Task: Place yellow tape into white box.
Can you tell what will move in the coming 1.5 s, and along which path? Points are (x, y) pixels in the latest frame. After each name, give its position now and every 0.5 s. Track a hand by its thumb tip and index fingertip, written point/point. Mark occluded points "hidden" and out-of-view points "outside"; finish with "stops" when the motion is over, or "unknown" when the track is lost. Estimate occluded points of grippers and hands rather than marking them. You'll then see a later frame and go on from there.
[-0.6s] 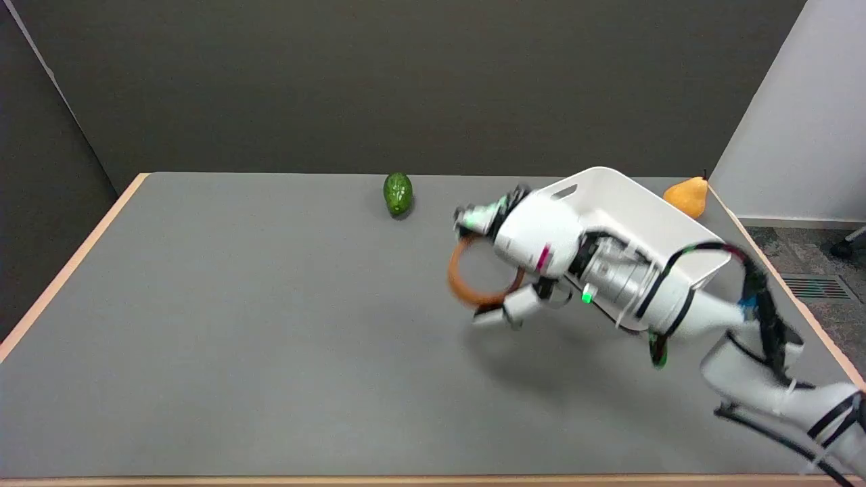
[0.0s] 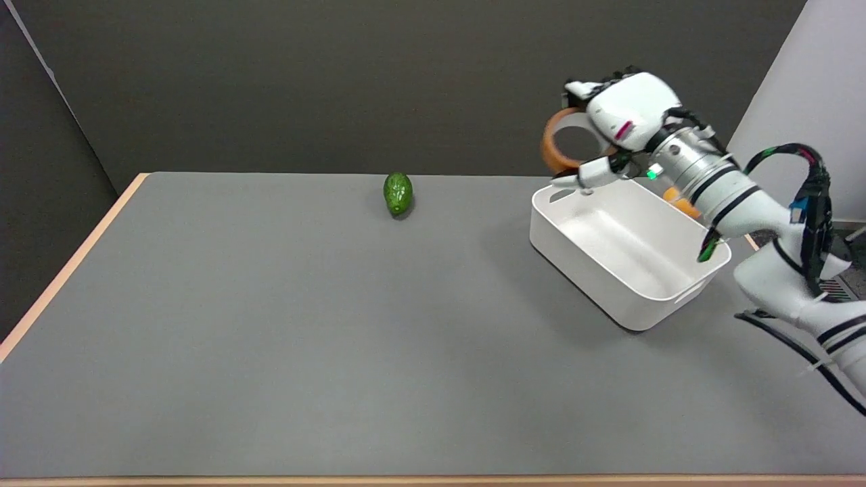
yellow tape roll: (576, 142) (621, 181) (621, 204) (616, 234)
white robot hand: (555, 181)/(567, 100) (597, 214)/(618, 145) (606, 234)/(605, 163) (588, 225)/(606, 146)

